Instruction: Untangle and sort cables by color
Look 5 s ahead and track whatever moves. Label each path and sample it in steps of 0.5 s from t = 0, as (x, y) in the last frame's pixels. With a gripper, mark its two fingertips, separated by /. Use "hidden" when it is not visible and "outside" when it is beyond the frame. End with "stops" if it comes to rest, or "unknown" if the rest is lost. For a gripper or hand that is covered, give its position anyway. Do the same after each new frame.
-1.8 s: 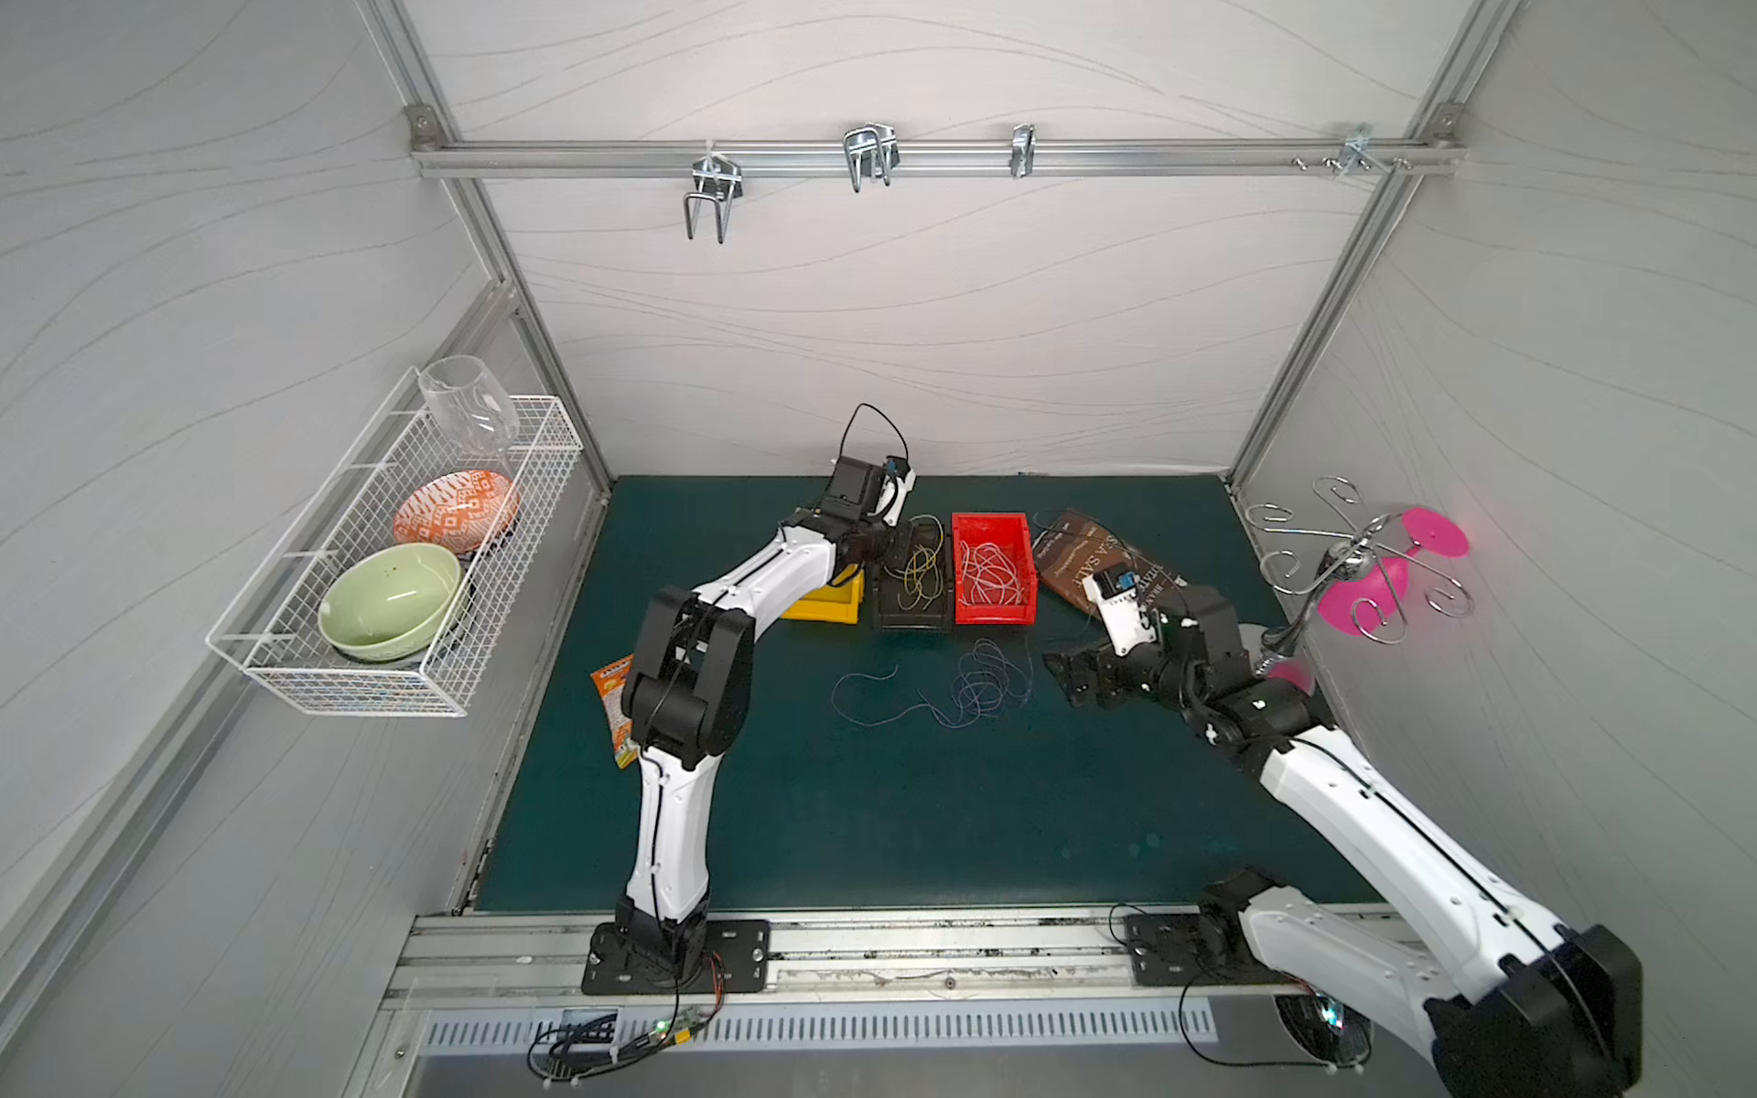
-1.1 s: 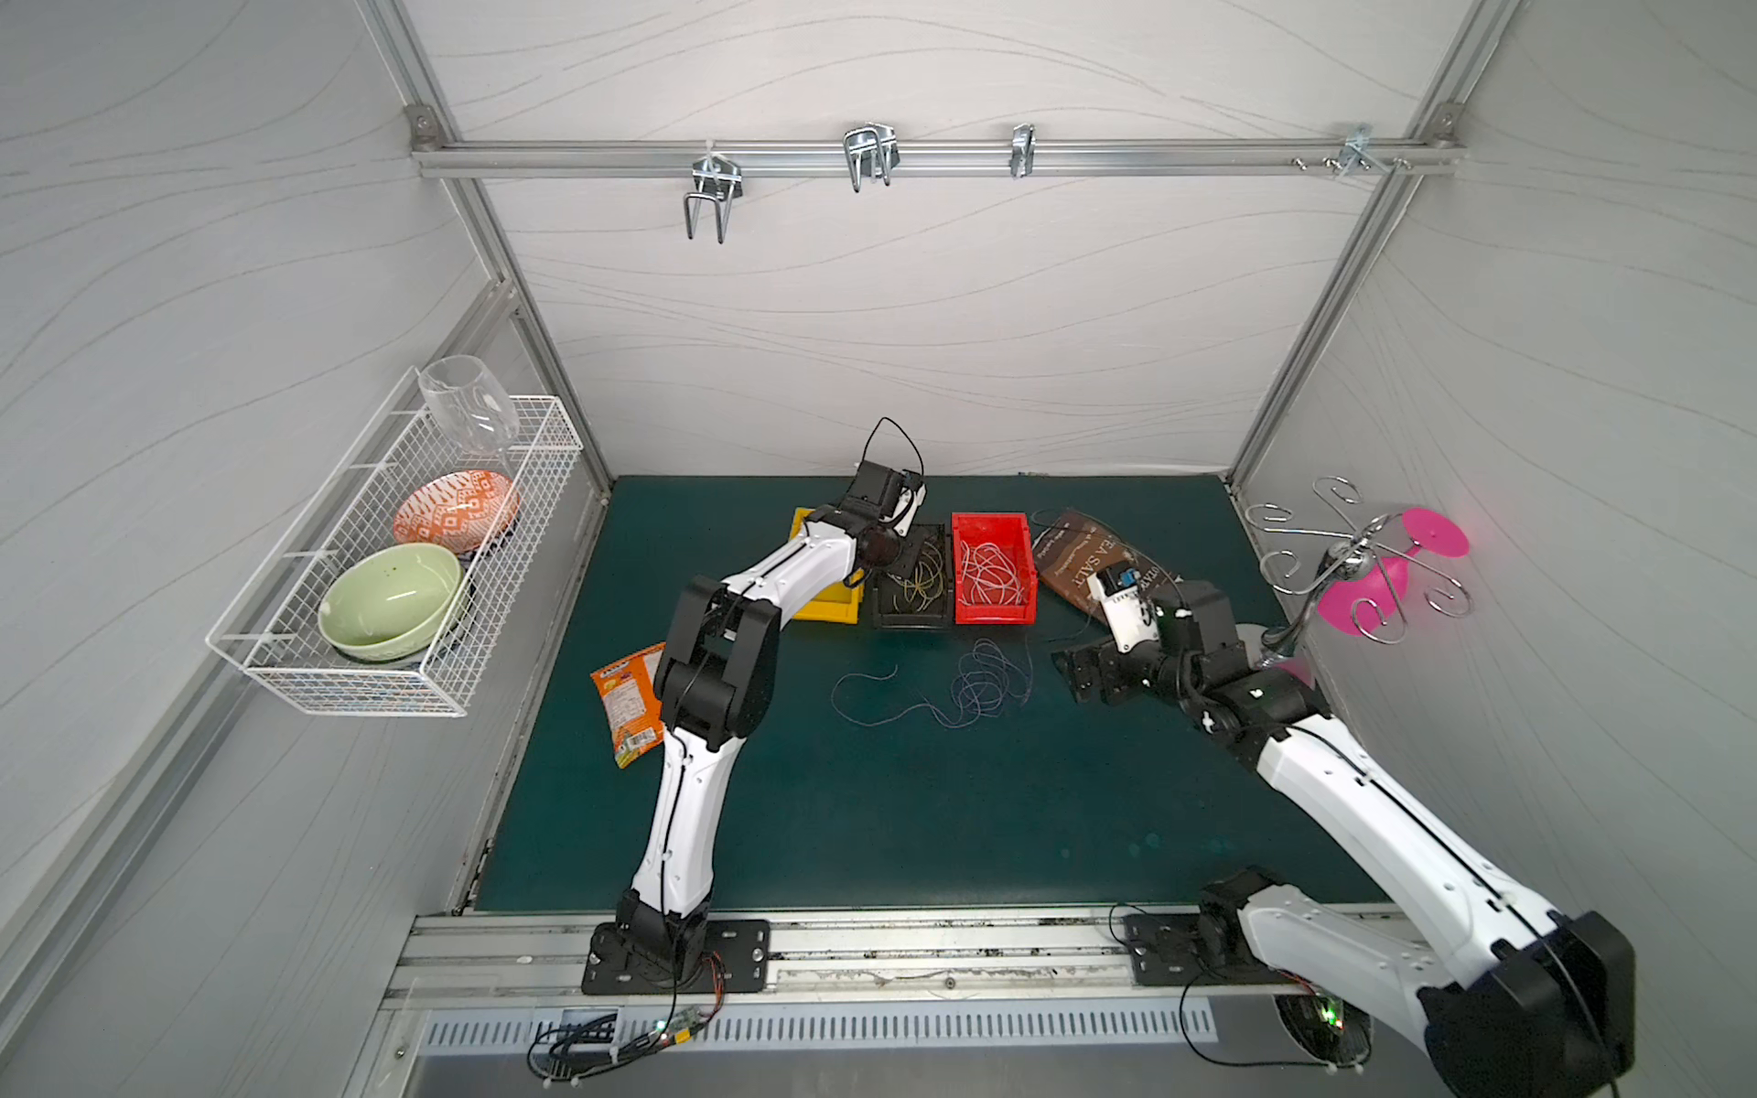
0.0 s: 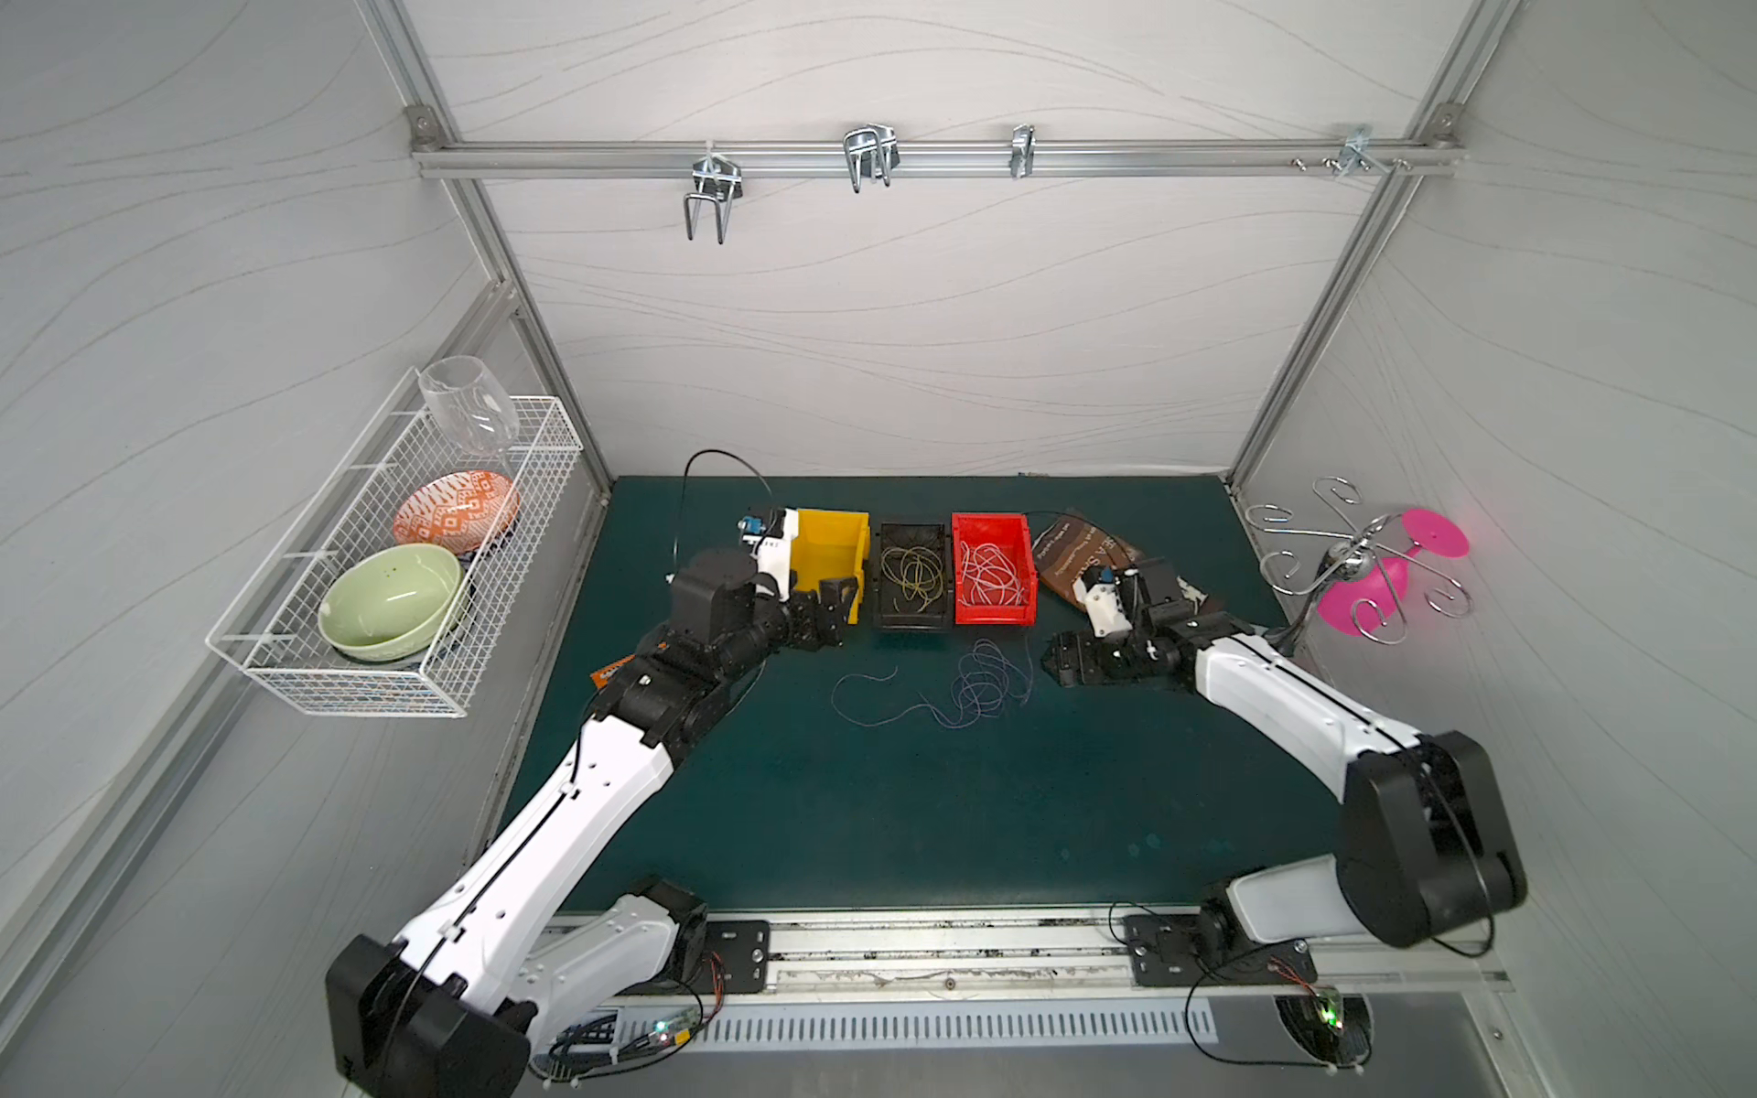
thin dark blue cable: (980, 681) (998, 650) (1017, 619) (1035, 587) (1028, 591) (1020, 594) (983, 602) (901, 619) (869, 646) stops
thin dark blue cable: (917, 697) (934, 689) (952, 681) (969, 673) (971, 682) (973, 692) (954, 694) (904, 687) (888, 699) stops
thin dark blue cable: (988, 681) (1009, 641) (1030, 602) (1051, 563) (1046, 563) (1041, 563) (1021, 579) (978, 620) (944, 674) (931, 667) (914, 651)
left gripper: (854, 612)/(859, 585) (878, 618)/(882, 591) (901, 623)/(905, 597) (925, 629)/(928, 604) (951, 631)/(953, 611) (976, 633)/(979, 619) (949, 625)/(952, 616) (845, 603)/(847, 597) stops
right gripper: (1040, 656)/(1051, 673) (1049, 605)/(1057, 618) (1057, 554)/(1062, 563) (1065, 502)/(1068, 508) (1064, 502)/(1067, 508) (1063, 502)/(1066, 508) (1094, 520)/(1097, 526) (1172, 565)/(1175, 571) (1073, 627)/(1083, 643) (991, 637)/(1013, 659) (884, 648)/(903, 662)

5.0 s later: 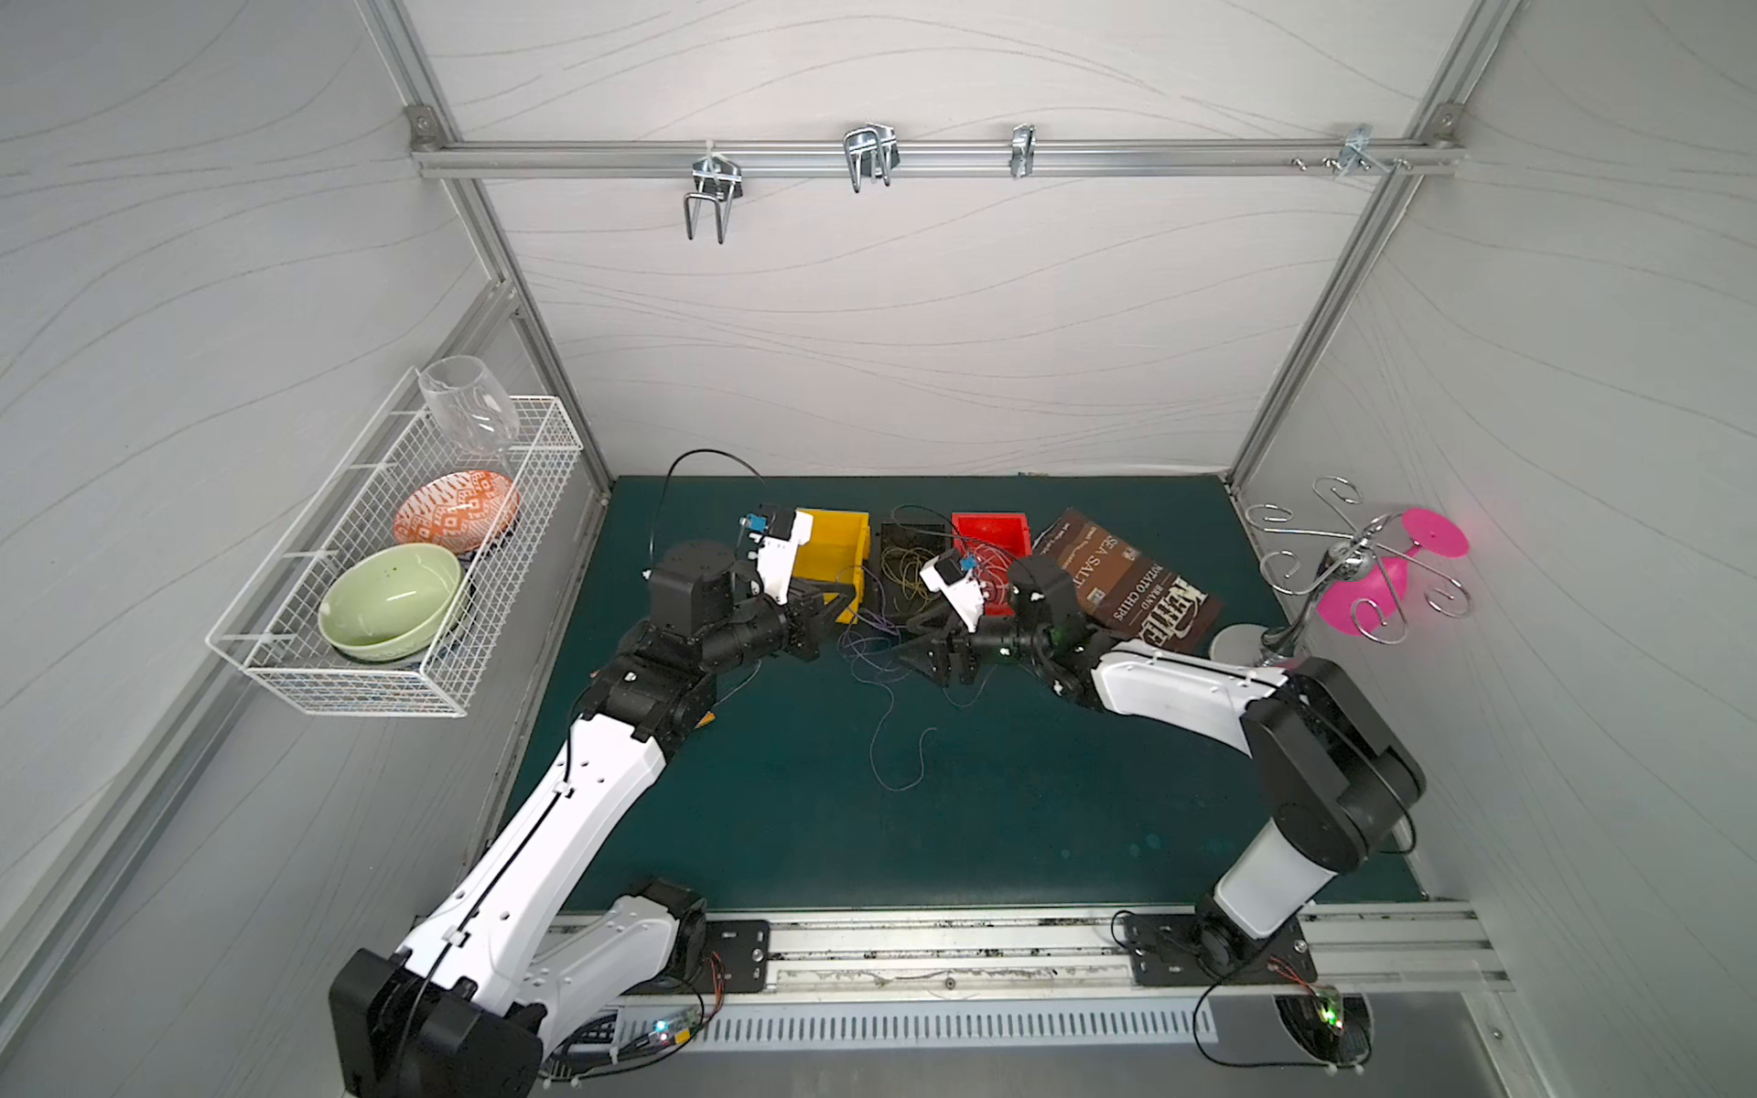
thin dark blue cable: (868, 634) (859, 609) (844, 589) (833, 576) (843, 553) (838, 546) (835, 544) (842, 544) (768, 553) (746, 562) (799, 537)
thin dark blue cable: (887, 705) (884, 705) (874, 705) (868, 705) (876, 703) (876, 703) (878, 705) (943, 728) (983, 728) (1001, 721) (1007, 715)
thin dark blue cable: (914, 651) (917, 651) (984, 671) (1029, 705) (1037, 724) (1035, 725) (1035, 725) (1038, 725) (1042, 725) stops
left gripper: (851, 598)/(854, 593) (832, 571)/(835, 565) (818, 554)/(821, 548) (811, 542)/(814, 536) (808, 517)/(811, 512) (807, 511)/(810, 505) (797, 508)/(800, 503) (747, 503)/(753, 497) (712, 518)/(718, 515) (708, 518)/(713, 516) (746, 496)/(752, 493)
right gripper: (884, 648)/(903, 662) (898, 645)/(903, 653) (994, 659)/(999, 667) (1038, 651)/(1052, 669) (950, 665)/(969, 686) (849, 655)/(866, 677) (856, 661)/(862, 670) (969, 674)/(975, 683) (1016, 666)/(1021, 674) (1031, 654)/(1037, 662) (1033, 648)/(1038, 657)

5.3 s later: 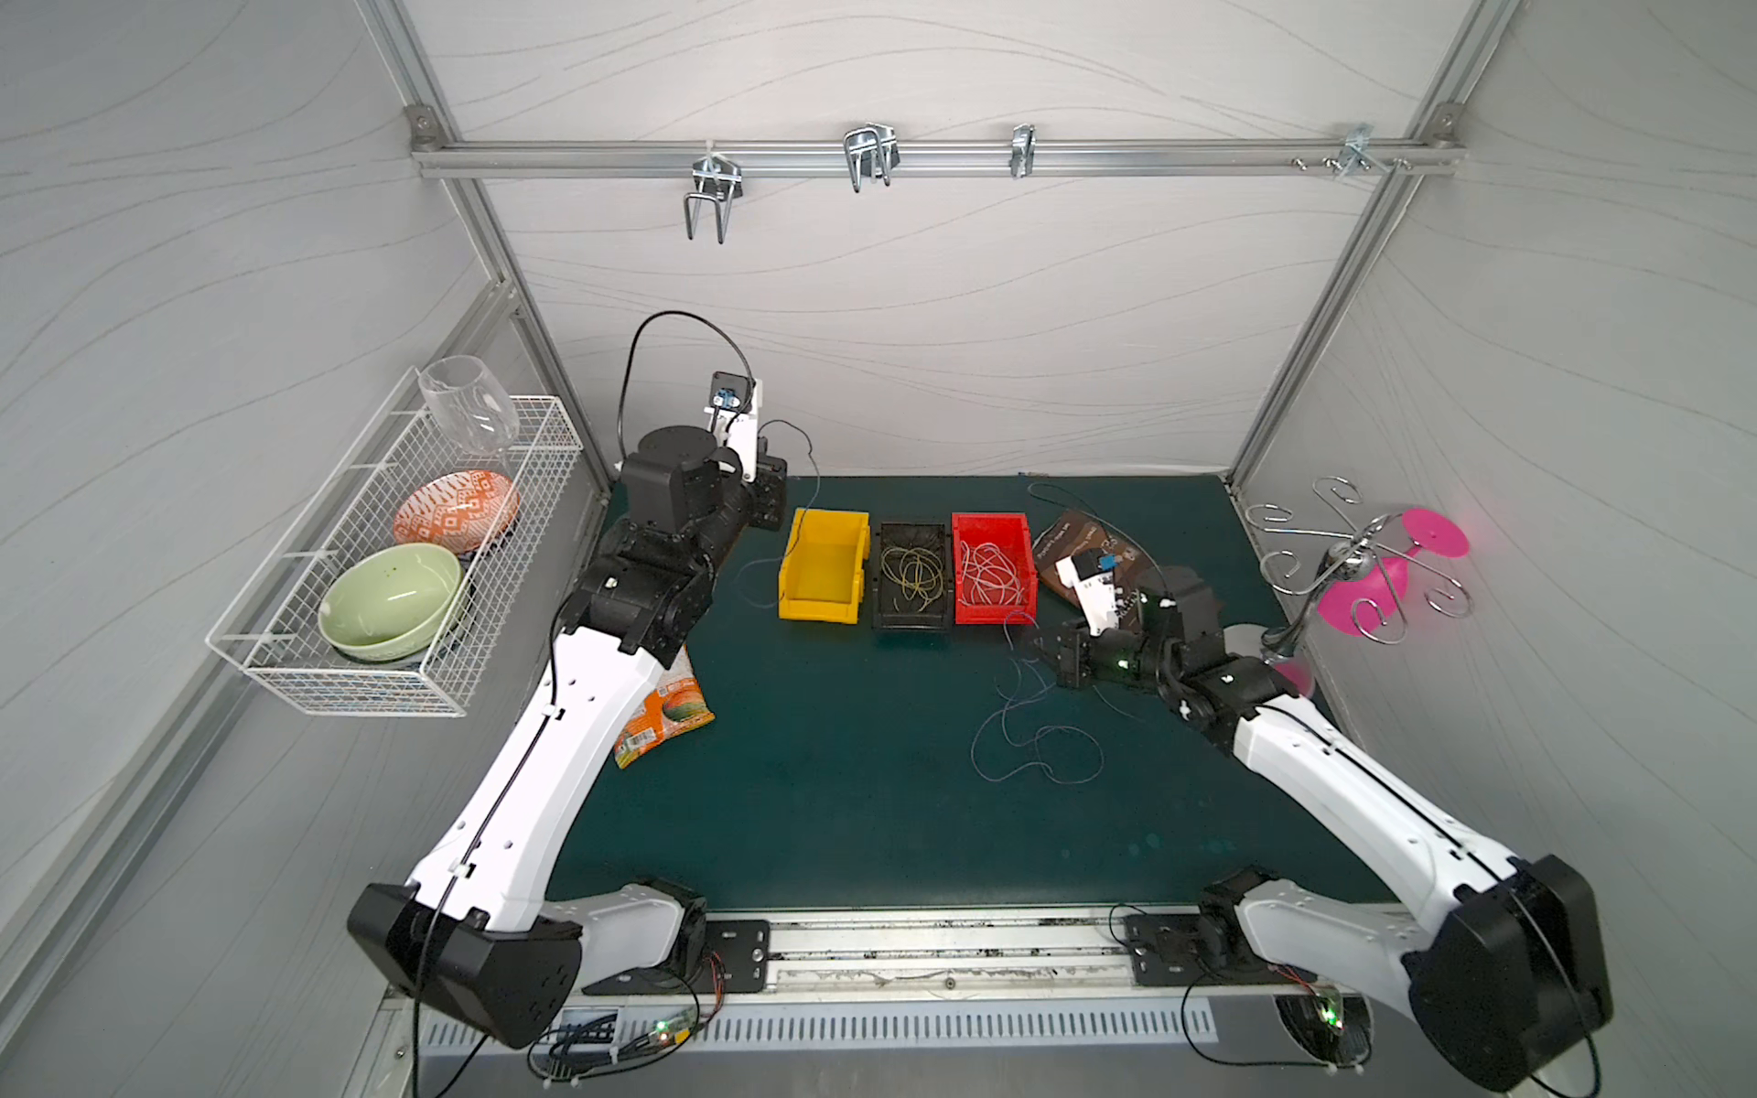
thin dark blue cable: (788, 516) (824, 489) (833, 494) (835, 516) (830, 547) (825, 568) stops
left gripper: (774, 469)/(780, 467) (788, 420)/(793, 417) (800, 430)/(805, 427) (813, 454)/(818, 452) (824, 498)/(830, 495) (823, 539)/(828, 536) (810, 554)/(816, 552) (804, 568)/(810, 565) (800, 584)/(805, 579) (808, 583)/(813, 574) (818, 579)/(824, 563)

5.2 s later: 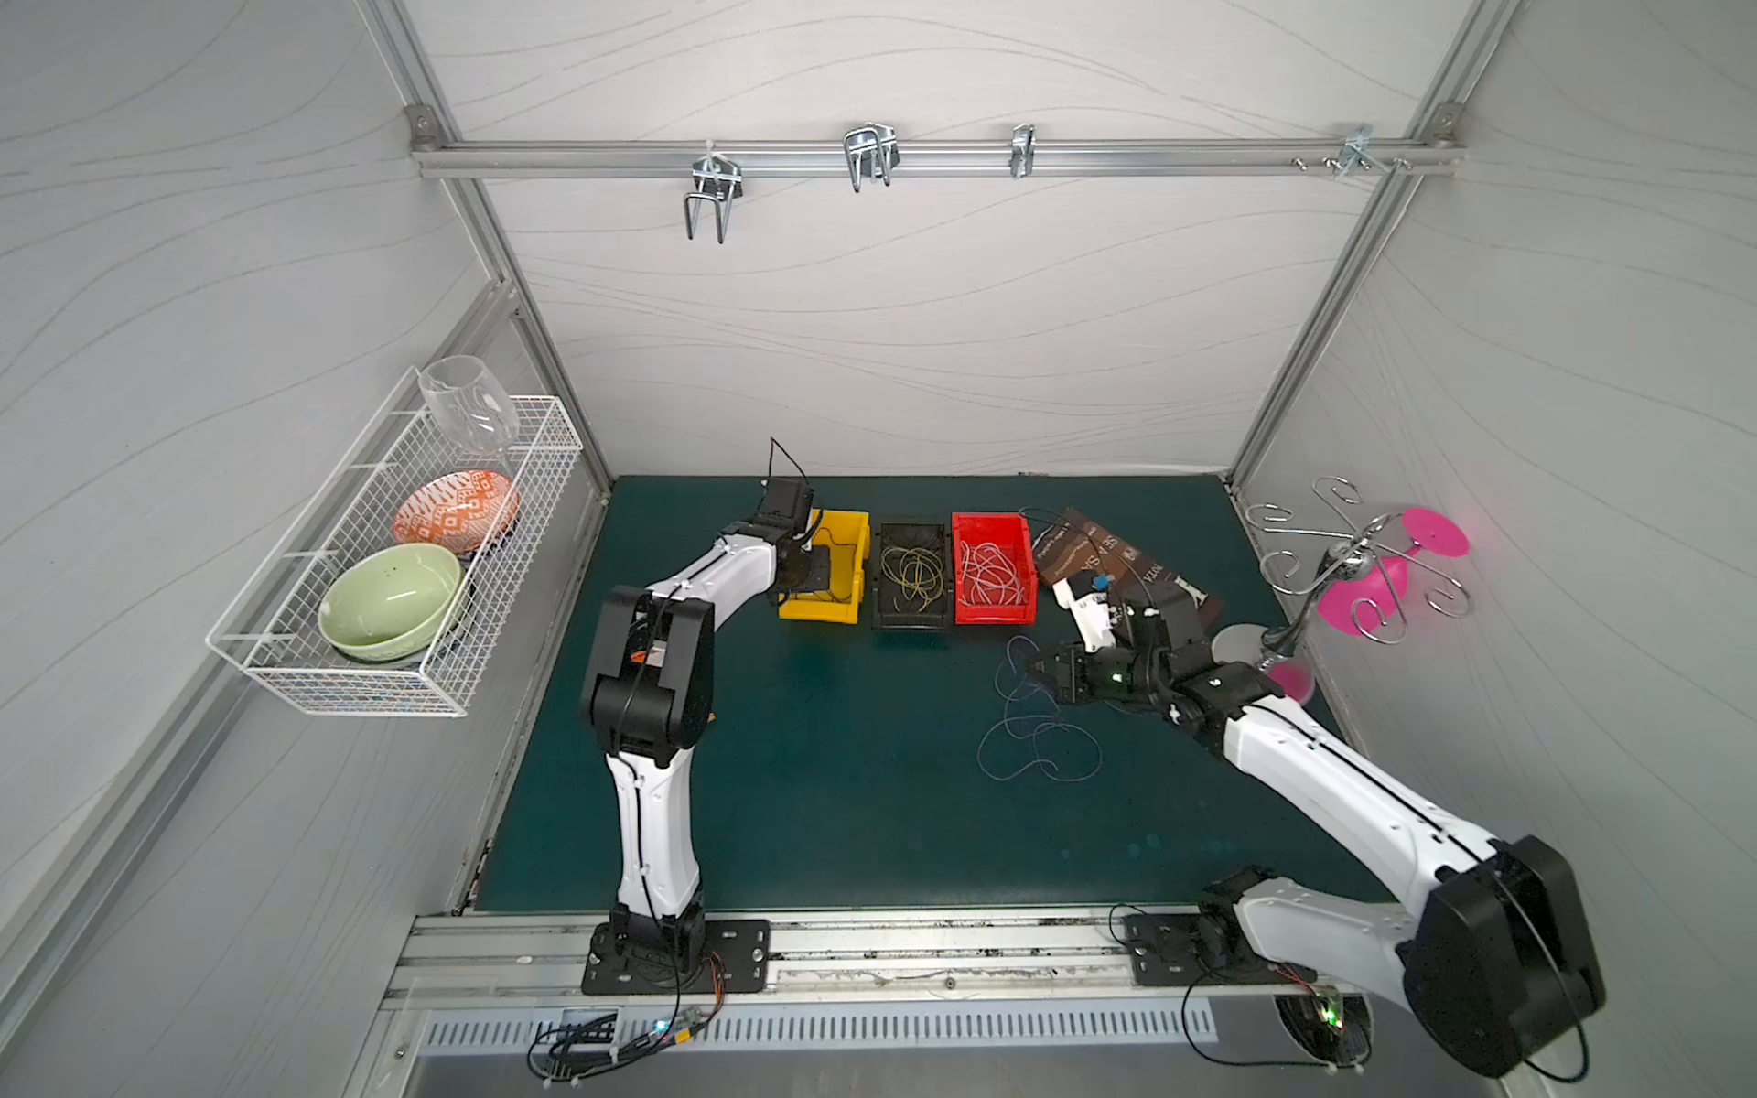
thin dark blue cable: (1016, 708) (1020, 683) (1027, 648) (1002, 604) (998, 600) (964, 591) (863, 536) (821, 550) (818, 556) stops
left gripper: (821, 579)/(826, 560) (838, 577)/(844, 556) (862, 574)/(865, 552) (983, 653)/(966, 615) (983, 638)/(981, 624) (940, 601)/(943, 596) (831, 532)/(836, 529) (782, 527)/(788, 524) (777, 529)/(783, 527) (757, 539)/(780, 529) (756, 540)/(783, 526)
right gripper: (1032, 664)/(1038, 673) (1032, 631)/(1038, 638) (1032, 585)/(1038, 590) (1019, 538)/(1024, 546) (1019, 538)/(1024, 546) (1031, 571)/(1037, 592) (1073, 615)/(1084, 634) (1079, 638)/(1092, 657) stops

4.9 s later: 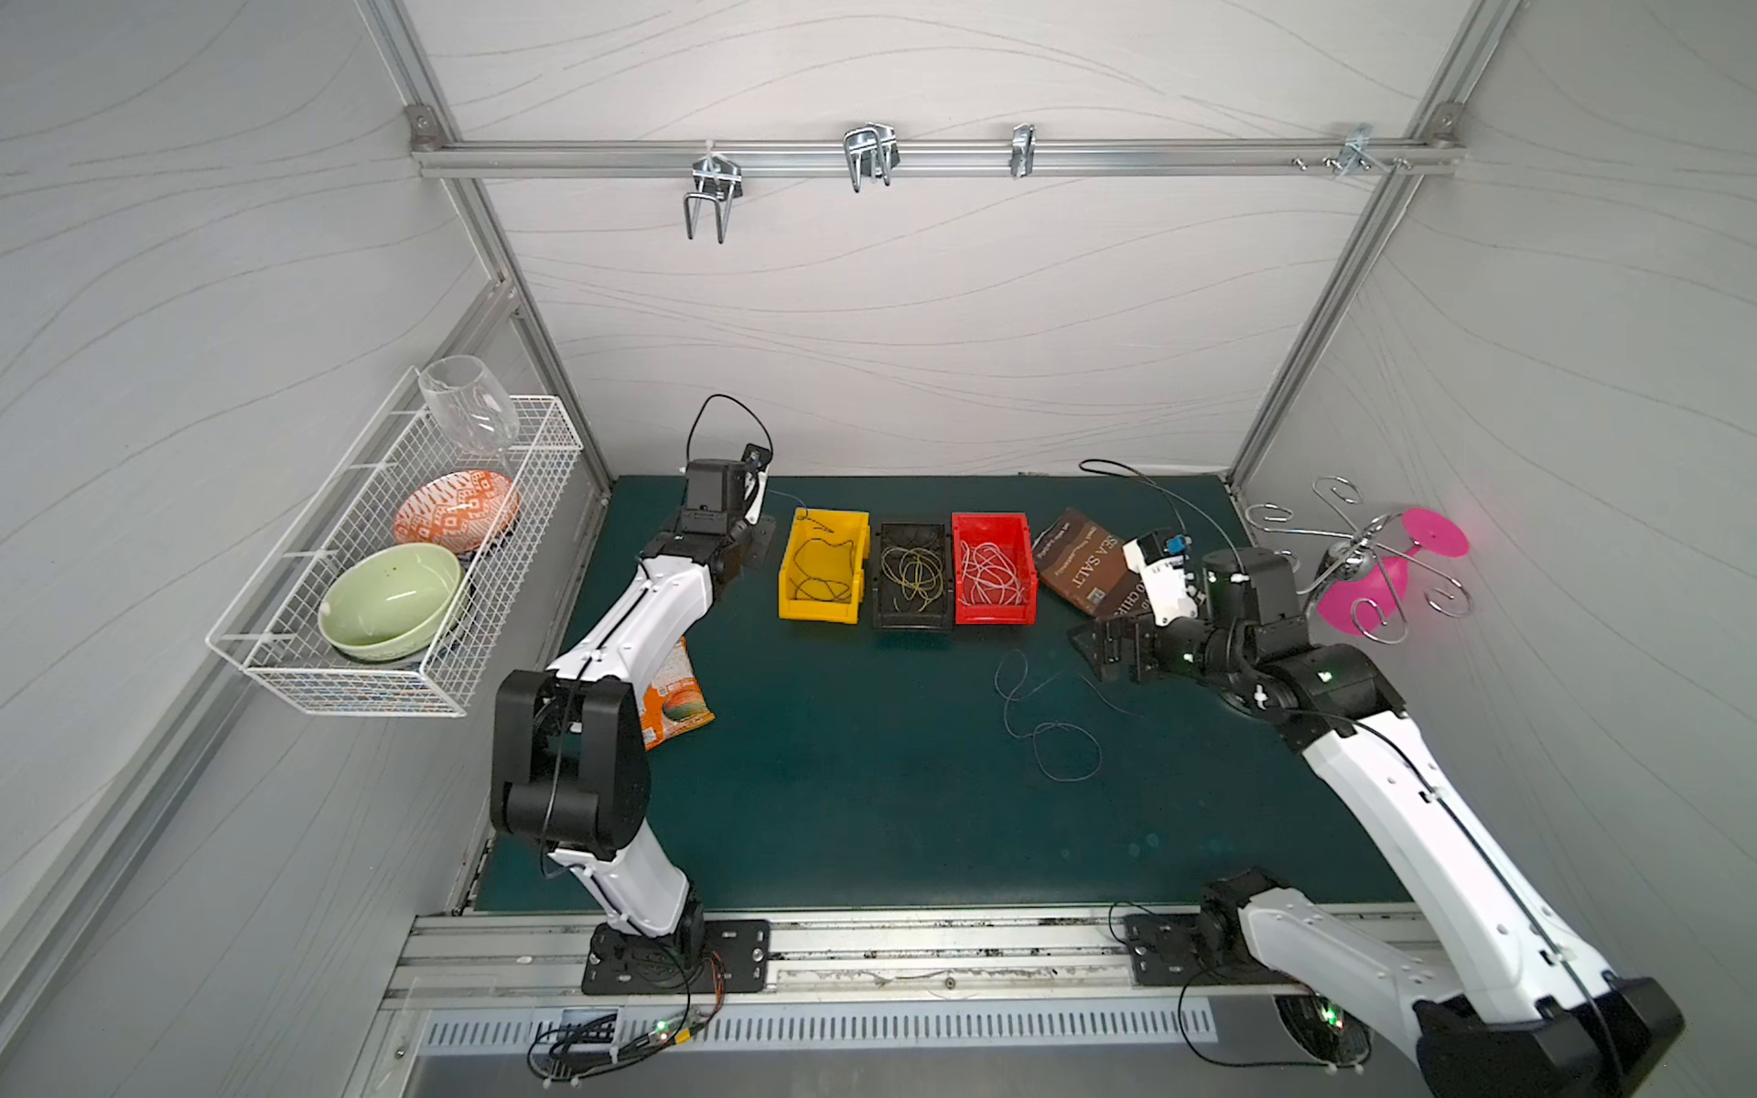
left gripper: (750, 538)/(777, 524) (799, 554)/(824, 538) (818, 549)/(843, 533) (826, 538)/(851, 524) (829, 549)/(853, 536) (809, 558)/(832, 542) (811, 560)/(831, 546) (817, 562)/(838, 549) (823, 565)/(845, 552) (815, 544)/(835, 528) (815, 567)/(831, 545)

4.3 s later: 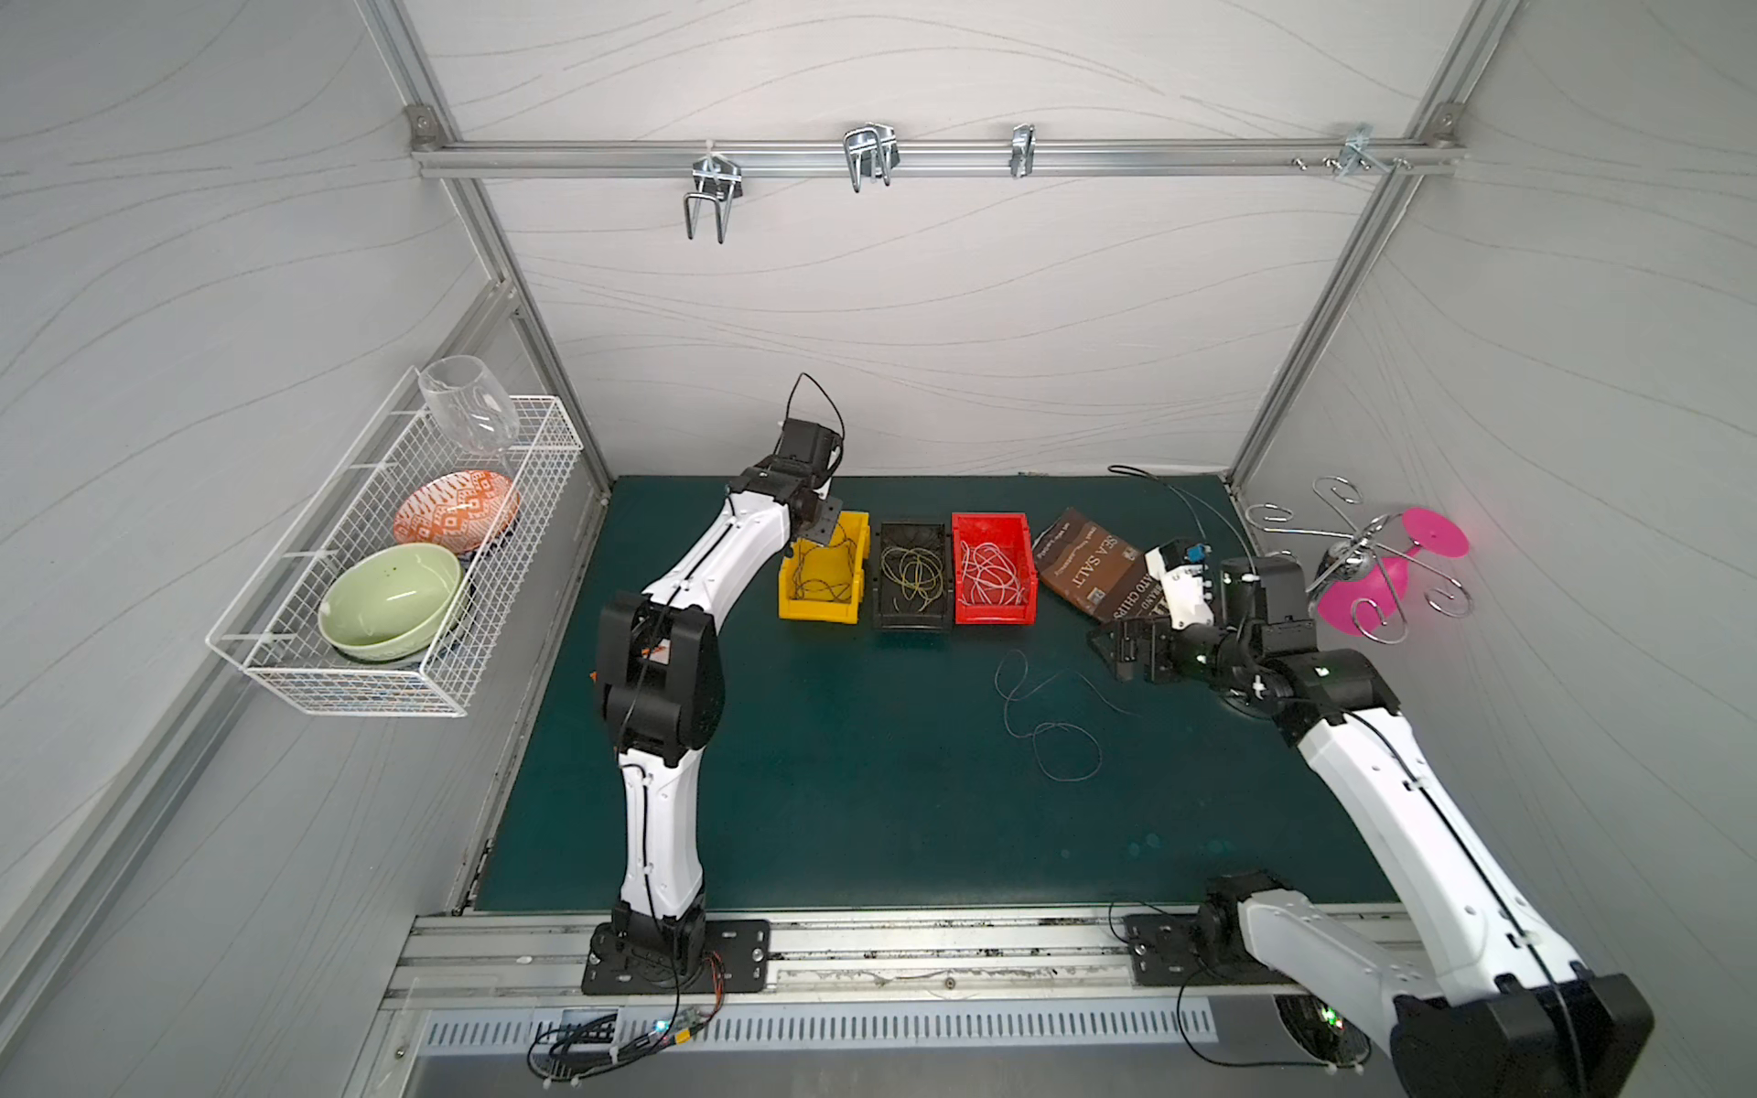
thin dark blue cable: (1046, 722) (1046, 722) (1046, 722) (1046, 722) (1046, 722) (1046, 722) (1046, 722) (1043, 716) (1036, 695) (1042, 646) (1025, 594)
left gripper: (815, 535)/(837, 522) (815, 558)/(832, 538) (815, 580)/(828, 555) (815, 605)/(824, 576) (815, 609)/(824, 582) (815, 609)/(824, 582) (815, 609)/(824, 582) (815, 609)/(824, 582) (823, 613)/(832, 584) (858, 619)/(871, 587) (909, 615)/(919, 586)
right gripper: (1087, 637)/(1101, 659) (1084, 648)/(1094, 671) (1081, 658)/(1087, 682) (1071, 664)/(1075, 688) (1057, 677)/(1065, 702) (1047, 695)/(1059, 720) (1042, 712)/(1054, 732) (1050, 724)/(1057, 733) (1061, 713)/(1066, 719) (1082, 629)/(1087, 634) (1091, 556)/(1096, 563)

